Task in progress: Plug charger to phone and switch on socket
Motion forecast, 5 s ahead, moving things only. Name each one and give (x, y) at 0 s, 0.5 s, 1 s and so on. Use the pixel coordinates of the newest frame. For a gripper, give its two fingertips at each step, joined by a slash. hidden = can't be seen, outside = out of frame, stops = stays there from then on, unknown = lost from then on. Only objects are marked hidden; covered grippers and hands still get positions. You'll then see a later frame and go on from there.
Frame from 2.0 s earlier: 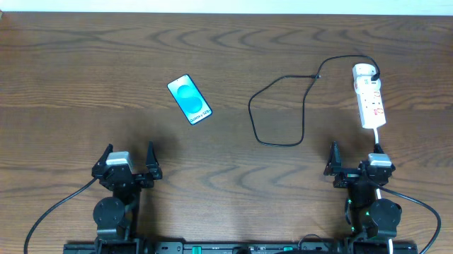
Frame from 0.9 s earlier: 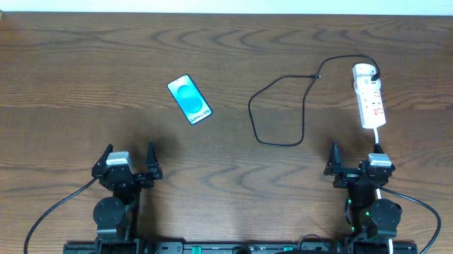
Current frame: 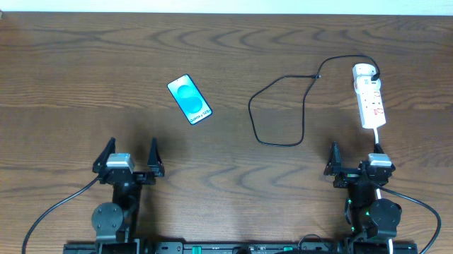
robot's left gripper: (116, 139)/(154, 139) (99, 131)/(143, 134) (94, 85)/(140, 88) (97, 69)/(142, 68) (105, 71)/(148, 69) (109, 79)/(149, 70) (130, 78)/(168, 64) (151, 85)/(185, 69) (158, 86)/(190, 69) (162, 85)/(192, 66) (168, 93)/(197, 77)

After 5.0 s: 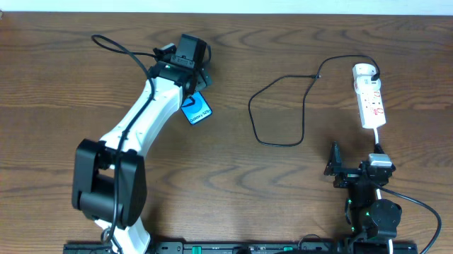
blue-screen smartphone: (190, 99) (190, 99) (190, 99) (190, 99) (189, 100) (189, 100) (188, 103) (188, 107) (199, 113) (219, 119) (233, 120)
robot's left gripper: (168, 93)/(197, 77) (172, 101)/(199, 87) (174, 101)/(201, 87) (174, 104)/(201, 91) (174, 108)/(200, 94) (177, 109)/(198, 97) (178, 110)/(197, 100) (175, 118)/(195, 109) (187, 118)/(207, 108) (212, 126)/(232, 113) (232, 126)/(248, 110)

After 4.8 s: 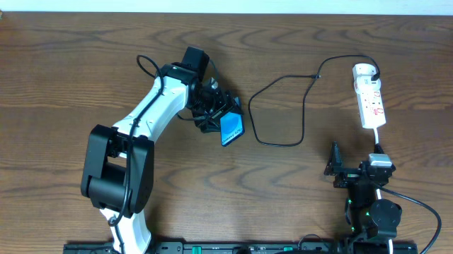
blue-screen smartphone: (230, 123) (238, 115) (246, 107) (249, 104) stops
robot's left gripper: (224, 128)/(242, 114) (239, 119)/(253, 100) (245, 110)/(255, 88) stops
robot's right gripper: (335, 143)/(374, 145) (335, 143)/(374, 145) (335, 143)/(374, 145) (335, 143)/(374, 145) (335, 143)/(374, 145) (333, 142)/(368, 145) (344, 137)/(349, 149) (342, 124)/(365, 129) (277, 106)/(307, 113) (261, 104)/(287, 109) (246, 105)/(272, 110)

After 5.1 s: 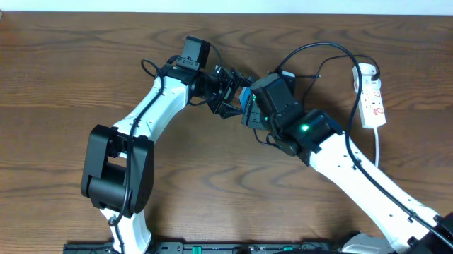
blue-screen smartphone: (250, 104) (250, 104) (250, 104) (251, 105) (282, 105) (288, 102) (274, 104) (253, 113) (246, 120) (241, 122) (238, 121)
robot's left gripper: (245, 109)/(257, 87) (245, 109)/(257, 87) (245, 109)/(257, 88) (246, 109)/(257, 88) (219, 90)/(233, 62) (153, 120)/(177, 99) (126, 182)/(152, 154) (202, 126)/(207, 103) (223, 121)/(230, 102) (222, 119)/(226, 96) (232, 118)/(233, 97)
robot's right gripper: (248, 105)/(272, 110) (250, 102)/(266, 108) (251, 100)/(256, 102) (252, 101)/(252, 101) (285, 105)/(285, 105) (321, 109)/(321, 109) (274, 108)/(274, 108) (262, 115)/(262, 115) (251, 121)/(251, 121) (245, 124)/(245, 124) (247, 121)/(247, 121)

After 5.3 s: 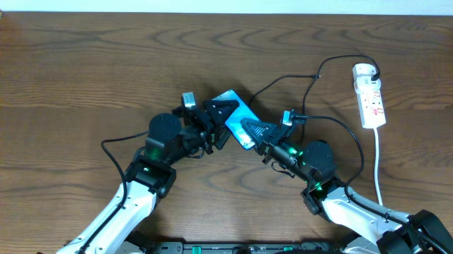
blue-screen smartphone: (236, 120) (232, 122) (229, 126) (228, 127) (230, 128) (232, 127) (231, 124) (228, 124) (221, 119) (215, 114) (224, 119)
robot's left gripper: (237, 121)/(238, 103) (238, 121)/(240, 112) (237, 121)/(239, 113) (235, 117)/(236, 112) (233, 117)/(234, 112) (234, 119)/(236, 112) (235, 119)/(237, 114) (236, 117)/(236, 116) (223, 123)/(223, 122) (205, 117)/(205, 115) (228, 104)/(228, 103)
robot's right gripper: (242, 123)/(242, 123) (239, 126)/(239, 126) (235, 130)/(235, 131) (235, 131)/(235, 131) (237, 132)/(237, 132) (239, 128)/(239, 128) (239, 126)/(239, 127) (238, 127)/(237, 128) (235, 130)/(239, 136) (260, 115)/(272, 117) (272, 122)/(288, 124)

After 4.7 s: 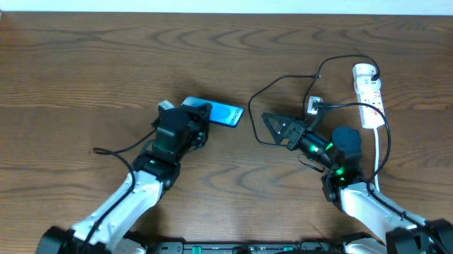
blue-screen smartphone: (212, 112) (231, 124) (245, 134) (242, 134) (239, 135) (239, 135) (239, 135) (239, 132) (238, 131) (238, 131) (223, 121)
black charger cable: (305, 97) (305, 97) (305, 97) (305, 97) (305, 97) (305, 97) (305, 97) (305, 97) (305, 97) (312, 107) (324, 121)
robot's left gripper: (209, 106)/(209, 105) (237, 105)/(237, 104) (245, 131)/(245, 130) (243, 129)/(244, 128) (244, 130)/(244, 129) (244, 130)/(244, 129) (244, 130)/(244, 129) (242, 128)/(243, 127) (241, 126)/(242, 125) (241, 125)/(241, 124) (225, 116)/(226, 115)
robot's right gripper: (264, 115)/(277, 115) (290, 127)/(314, 136) (324, 98)/(357, 117) (301, 95)/(327, 110) (302, 66)/(328, 82) (299, 67)/(323, 84) (294, 73)/(311, 92) (288, 60)/(304, 81) (281, 59)/(291, 72) (273, 87)/(273, 87) (280, 120)/(301, 124)

